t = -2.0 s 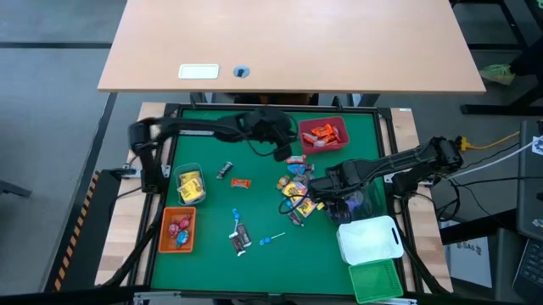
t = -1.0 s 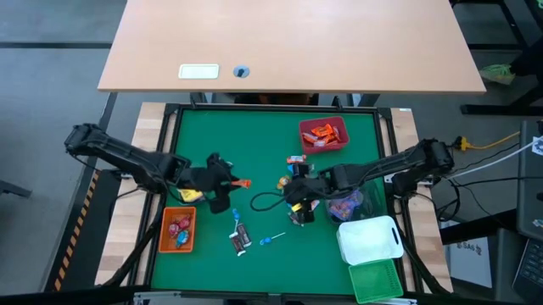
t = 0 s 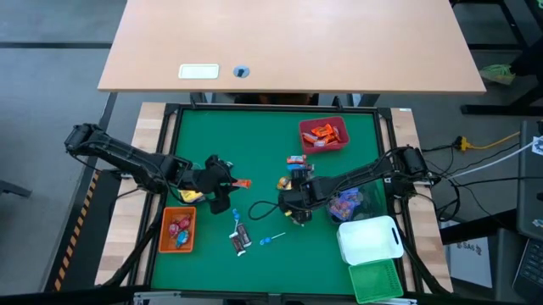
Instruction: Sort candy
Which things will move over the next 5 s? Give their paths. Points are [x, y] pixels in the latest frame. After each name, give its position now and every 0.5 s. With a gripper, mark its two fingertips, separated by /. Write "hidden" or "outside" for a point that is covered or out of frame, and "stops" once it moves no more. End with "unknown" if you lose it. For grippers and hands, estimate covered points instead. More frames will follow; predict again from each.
yellow candy packet: hidden hidden hidden [276, 182] [257, 185] [247, 186] [244, 186] [243, 186] [241, 186] [216, 181] [192, 176]
robot's left gripper: [238, 183]/[239, 188] [238, 183]/[239, 188] [238, 183]/[239, 188] [243, 186]/[243, 192] [245, 186]/[245, 192] [246, 186]/[244, 192] [242, 186]/[241, 192] [243, 186]/[242, 189] [242, 188]/[242, 188] [207, 177]/[207, 177] [182, 173]/[182, 173]
robot's right gripper: [294, 198]/[294, 187] [297, 194]/[297, 186] [297, 192]/[297, 191] [282, 189]/[282, 188] [263, 192]/[263, 192] [251, 191]/[251, 191] [249, 191]/[249, 191] [246, 191]/[246, 191] [246, 195]/[246, 193] [263, 201]/[262, 191] [271, 201]/[270, 191]

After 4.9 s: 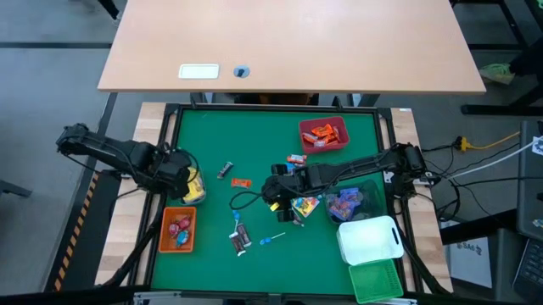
robot's left gripper: [183, 172]/[183, 172] [186, 171]/[188, 174] [189, 174]/[192, 179] [191, 180]/[194, 185] [197, 180]/[200, 185] [198, 180]/[201, 185] [209, 181]/[211, 187] [219, 179]/[221, 184] [226, 178]/[228, 184] stops
robot's right gripper: [270, 201]/[269, 191] [282, 202]/[281, 192] [302, 201]/[300, 191] [304, 191]/[302, 181] [308, 192]/[305, 183] [308, 190]/[306, 186] [304, 191]/[304, 190] [315, 211]/[315, 210] [339, 223]/[339, 223] [358, 240]/[358, 240] [375, 255]/[374, 254]

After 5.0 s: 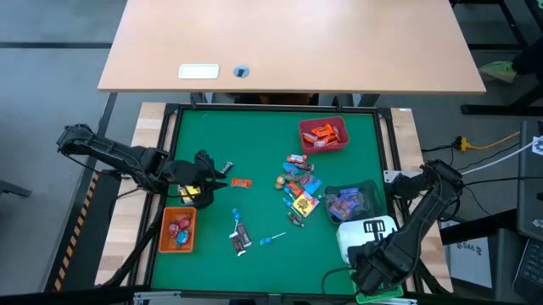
dark brown chocolate bar: [238, 245] [238, 245] [238, 245] [238, 245] [238, 244] [239, 243] [244, 240] [256, 233] [275, 212] [279, 207] [281, 208]
robot's left gripper: [227, 179]/[228, 185] [235, 196]/[234, 203] [238, 217]/[234, 224] [238, 238]/[233, 244] [238, 241]/[233, 246] [240, 239]/[236, 244] [240, 241]/[239, 242] [258, 233]/[257, 234] [275, 208]/[274, 210] stops
robot's right gripper: [375, 255]/[374, 254] [374, 255]/[374, 252] [370, 257]/[369, 244] [364, 252]/[363, 239] [355, 249]/[356, 237] [342, 254]/[342, 241] [322, 252]/[322, 239] [290, 229]/[292, 216] [280, 224]/[280, 211] [280, 214]/[280, 201] [284, 213]/[284, 205]

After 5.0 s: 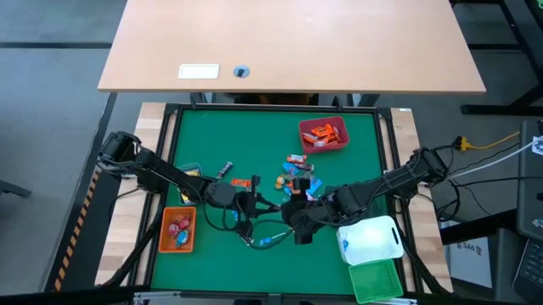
dark brown chocolate bar: [281, 208] [283, 209] [288, 213] hidden hidden hidden hidden hidden hidden [371, 289] [371, 289]
robot's left gripper: [278, 209]/[278, 211] [278, 209]/[278, 211] [279, 205]/[277, 214] [278, 204]/[277, 214] [278, 204]/[277, 214] [278, 205]/[277, 214] [276, 205]/[275, 214] [259, 210]/[255, 219] [259, 217]/[255, 226] stops
robot's right gripper: [284, 213]/[284, 205] [284, 211]/[284, 210] [292, 218]/[292, 218] [335, 258]/[335, 258] [373, 282]/[373, 282] [380, 279]/[380, 279] [379, 282]/[381, 276] [382, 285]/[385, 277] [379, 287]/[381, 279] [334, 265]/[335, 256] [296, 233]/[296, 225]

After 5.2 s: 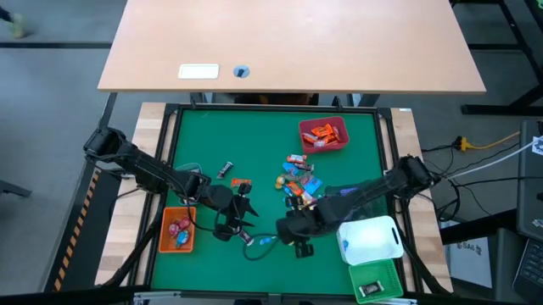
blue lollipop: [271, 239] [271, 239] [271, 239] hidden hidden hidden [338, 242] [353, 239] [365, 236] stops
robot's left gripper: [258, 218]/[254, 226] [258, 218]/[254, 226] [258, 218]/[254, 226] [258, 218]/[254, 226] [258, 218]/[254, 226] [258, 217]/[255, 225] [258, 216]/[255, 225] [261, 207]/[258, 216] [261, 199]/[260, 207] [252, 215]/[251, 223] [249, 232]/[246, 240]
robot's right gripper: [289, 234]/[287, 226] [284, 231]/[282, 223] [285, 238]/[283, 230] [283, 239]/[281, 232] [284, 236]/[283, 235] [311, 235]/[311, 234] [342, 240]/[342, 240] [370, 239]/[370, 238] [383, 238]/[383, 238] [382, 242]/[383, 235] [379, 248]/[380, 238]

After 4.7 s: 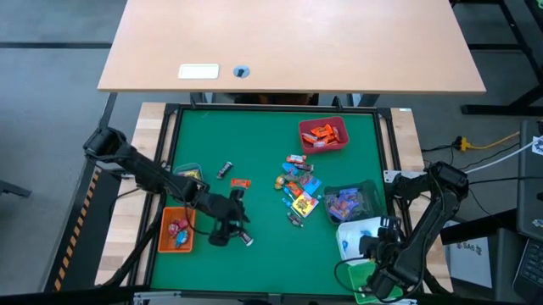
dark brown chocolate bar: [245, 236] [245, 236] hidden [245, 236] hidden hidden [276, 225] [295, 222] stops
robot's left gripper: [249, 224]/[247, 232] [251, 236]/[248, 244] [256, 237]/[252, 245] [247, 235]/[243, 242] [248, 233]/[244, 240] [254, 234]/[253, 236] [275, 226]/[275, 227] [295, 222]/[295, 223] stops
robot's right gripper: [381, 244]/[383, 234] [382, 250]/[383, 240] [396, 259]/[398, 248] [397, 264]/[398, 253] [369, 263]/[370, 252] [346, 248]/[349, 237] [324, 235]/[328, 224] [304, 223]/[306, 212] [304, 228]/[305, 217] [300, 226]/[301, 222] [300, 225]/[300, 223]

